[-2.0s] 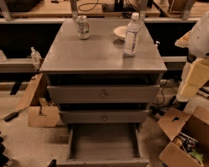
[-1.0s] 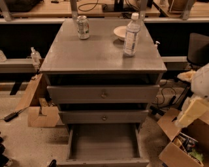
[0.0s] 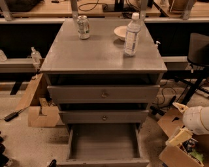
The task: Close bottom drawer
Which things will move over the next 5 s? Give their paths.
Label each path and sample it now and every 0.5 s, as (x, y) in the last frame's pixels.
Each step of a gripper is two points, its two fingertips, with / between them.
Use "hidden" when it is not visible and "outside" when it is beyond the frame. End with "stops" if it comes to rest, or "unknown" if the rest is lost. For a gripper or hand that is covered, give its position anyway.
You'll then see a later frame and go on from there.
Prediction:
gray wooden drawer with round knob: (104, 145) (104, 145) (104, 145) (104, 145) (104, 145) (104, 145) (104, 145) (104, 145) (104, 144) (104, 141) (104, 139)
white robot gripper with yellow fingers: (173, 104)/(167, 144) (160, 116)/(153, 151) (140, 136)/(134, 160) (134, 151)/(132, 159) (132, 156)/(131, 159) (131, 161)/(131, 163) (133, 166)/(133, 166) (129, 166)/(129, 166) (127, 166)/(127, 166) (125, 161)/(125, 164) (121, 156)/(121, 158)

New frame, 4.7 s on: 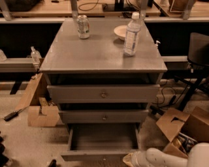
gray wooden drawer with round knob: (104, 140) (104, 138) (104, 137) (104, 135) (104, 135) (104, 135) (104, 135) (104, 134) (104, 132) (104, 132) (104, 129)
white robot gripper with yellow fingers: (123, 159)/(123, 161) (120, 155)/(120, 157) (118, 152)/(118, 154) (117, 150)/(117, 152) (118, 155)/(118, 158) (118, 161)/(118, 164) (116, 160)/(116, 162) (113, 150)/(113, 152) (112, 146)/(112, 148) (113, 145)/(113, 147) (113, 140)/(113, 142)

